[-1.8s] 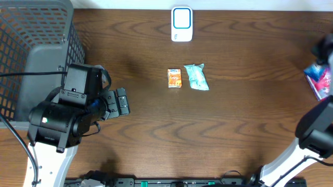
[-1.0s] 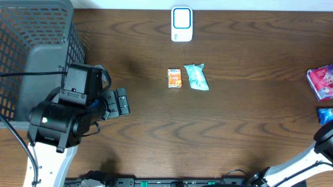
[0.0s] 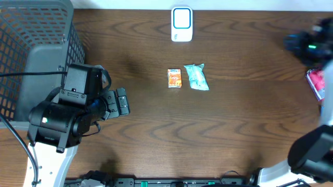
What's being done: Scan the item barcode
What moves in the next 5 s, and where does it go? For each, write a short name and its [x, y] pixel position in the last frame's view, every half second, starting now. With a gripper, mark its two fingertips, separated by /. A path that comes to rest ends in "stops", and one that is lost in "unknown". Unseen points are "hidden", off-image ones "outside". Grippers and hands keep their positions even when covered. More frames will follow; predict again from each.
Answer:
light teal wipes packet: [197, 77] [197, 77] [197, 77] [197, 77] [197, 76] [197, 80] [197, 82] [197, 84] [197, 84] [199, 90] [199, 91]
robot's right gripper: [274, 39]/[286, 48] [211, 62]/[223, 64] [203, 72]/[203, 72] [199, 63]/[199, 63] [196, 79]/[196, 79] [198, 70]/[198, 70] [197, 71]/[197, 71] [199, 74]/[200, 74] [197, 77]/[197, 77] [198, 86]/[200, 86] [198, 95]/[201, 95]

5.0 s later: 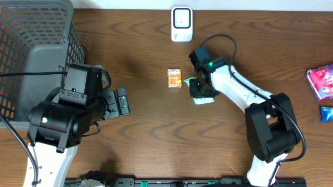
light teal wipes packet: [199, 91] [198, 91] [198, 91] [196, 92] [200, 90] hidden hidden [227, 74] [226, 74] hidden [227, 76]
robot's right gripper: [198, 95]/[201, 95] [192, 92]/[206, 91] [202, 72]/[220, 71] [197, 88]/[197, 88] [209, 80]/[209, 80] [224, 69]/[224, 69] [235, 64]/[235, 64] [197, 76]/[209, 71] [202, 77]/[216, 69] [219, 77]/[232, 71] [224, 75]/[224, 75]

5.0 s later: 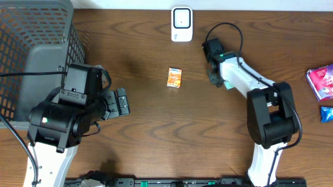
light teal wipes packet: [227, 76] [192, 74] [186, 76] [186, 76] [182, 77] [189, 72] [192, 68] [195, 73] [202, 80] stops
robot's right gripper: [224, 75]/[224, 75] [200, 65]/[200, 65] [197, 72]/[198, 73] [175, 79]/[186, 76] [181, 82]/[191, 78] [189, 77]/[189, 77] [196, 67]/[196, 67] [194, 79]/[196, 80] [216, 83]/[223, 87] [207, 73]/[207, 73] [207, 82]/[207, 82]

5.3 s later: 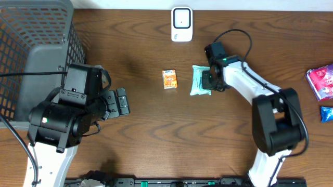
light teal wipes packet: [201, 80] [201, 79] [201, 78] [197, 61] [187, 25] [185, 13] [187, 17] [264, 39] [319, 70] [332, 82] hidden
robot's right gripper: [212, 84]/[212, 84] [202, 68]/[216, 69] [195, 83]/[204, 82] [196, 68]/[196, 68] [185, 21]/[187, 21] [177, 23]/[178, 23] [188, 21]/[189, 21] [278, 40]/[279, 41] outside outside [319, 67]/[328, 77]

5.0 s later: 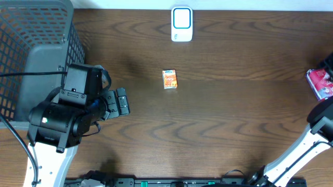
small orange tissue pack: [170, 79] [170, 79] [170, 79] [170, 80] [174, 80] [180, 79] [171, 91] [187, 85] [188, 86] [184, 90] [184, 90]
robot's right gripper: [319, 67]/[328, 77] [249, 32]/[259, 38] [180, 59]/[188, 60] [171, 79]/[176, 80] [177, 82]/[177, 82] [186, 76]/[186, 76] [175, 91]/[175, 91] [188, 85]/[188, 85] [208, 73]/[208, 73] [191, 76]/[199, 73] [177, 87]/[184, 84]

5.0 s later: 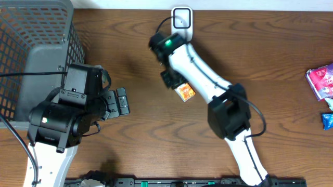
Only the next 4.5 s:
small orange tissue pack: [184, 90] [184, 90] [182, 89] [187, 88] [192, 87] [193, 87] [191, 86] [184, 81] [173, 74] [174, 77]
robot's right gripper: [177, 87]/[184, 84] [181, 94]/[187, 91] [180, 91]/[180, 91] [174, 81]/[174, 81] [196, 87]/[198, 88] [196, 86]/[204, 88] [195, 88]/[197, 88] [181, 82]/[181, 82] [176, 76]/[176, 76] [177, 79]/[177, 79]

